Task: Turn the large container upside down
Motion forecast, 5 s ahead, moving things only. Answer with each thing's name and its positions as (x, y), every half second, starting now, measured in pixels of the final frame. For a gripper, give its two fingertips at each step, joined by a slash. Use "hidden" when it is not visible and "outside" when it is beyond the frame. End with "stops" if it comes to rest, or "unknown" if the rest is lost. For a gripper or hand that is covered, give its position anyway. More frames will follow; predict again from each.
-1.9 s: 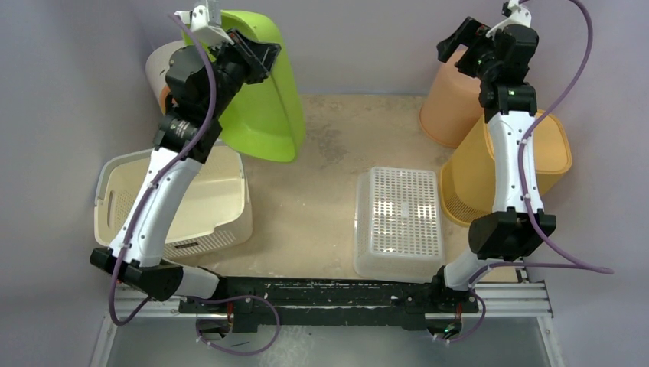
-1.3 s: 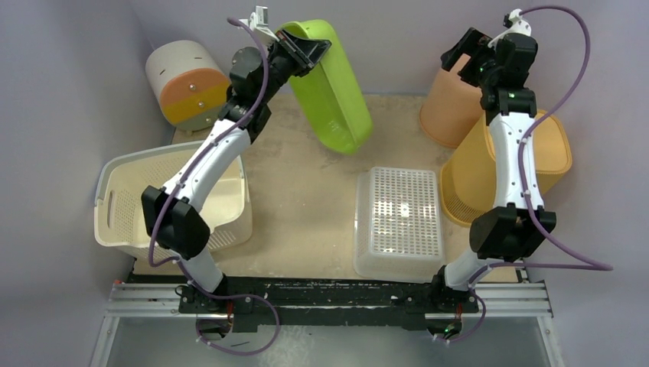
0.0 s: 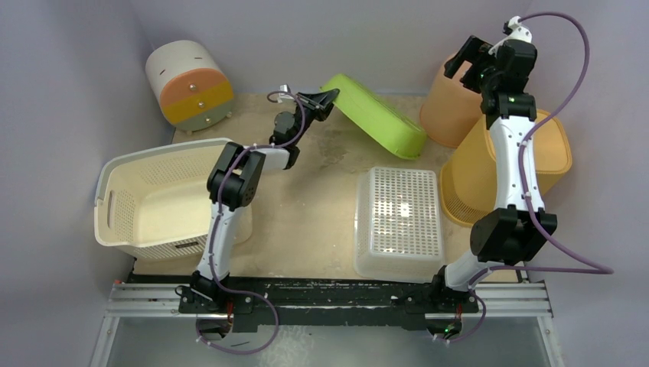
large cream laundry basket: (174, 200) (174, 200) (174, 200) (174, 200) (174, 200) (174, 200) (174, 200) (174, 200) (192, 181) (240, 144) (297, 117)
robot's left gripper: (339, 93)/(338, 92) (336, 108)/(337, 103) (329, 139)/(333, 134) (309, 121)/(318, 118) (251, 116)/(268, 114) (233, 159)/(252, 156) (233, 180)/(251, 177) (238, 189)/(253, 186) (245, 185)/(248, 184) (266, 101)/(270, 98) (303, 84)/(304, 81)
robot's right gripper: (448, 64)/(476, 76) (445, 68)/(473, 80) (444, 67)/(472, 80) (440, 74)/(467, 86) (420, 94)/(446, 103) (402, 106)/(428, 112) (401, 107)/(427, 113) (400, 111)/(427, 117) (400, 112)/(427, 117) (400, 116)/(427, 121) (409, 114)/(437, 121)

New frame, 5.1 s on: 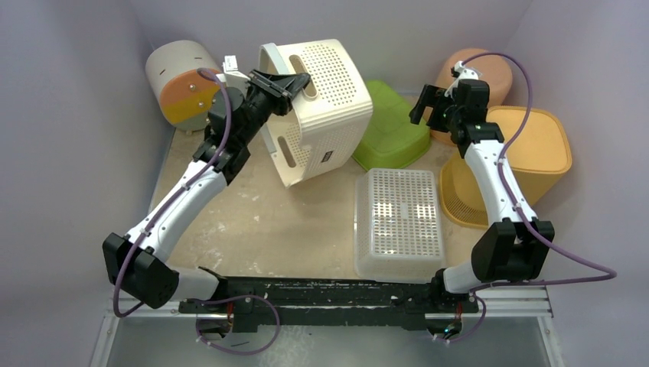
green plastic tub: (379, 125) (385, 124) (386, 124) (386, 124) (386, 124) (386, 124) (386, 124) (387, 124) (392, 125) stops
large cream laundry basket: (312, 111) (317, 111) (292, 123) (293, 136) (293, 138) (274, 131) (267, 129) (273, 123) (279, 122) stops
robot's left gripper: (306, 76)/(306, 74) (296, 90)/(294, 88) (253, 126)/(251, 124) (248, 166)/(247, 157) (244, 181)/(247, 170) (234, 188)/(243, 174) (233, 185)/(240, 169) (233, 173)/(236, 158) (231, 167)/(234, 151) (216, 161)/(231, 147) (242, 109)/(264, 102)
robot's right gripper: (411, 113)/(439, 120) (412, 113)/(441, 120) (412, 113)/(441, 119) (410, 113)/(439, 119) (410, 113)/(439, 119) (409, 114)/(437, 120) (407, 116)/(435, 123) (407, 118)/(434, 124) (407, 118)/(435, 124) (388, 117)/(417, 119) (332, 112)/(360, 102)

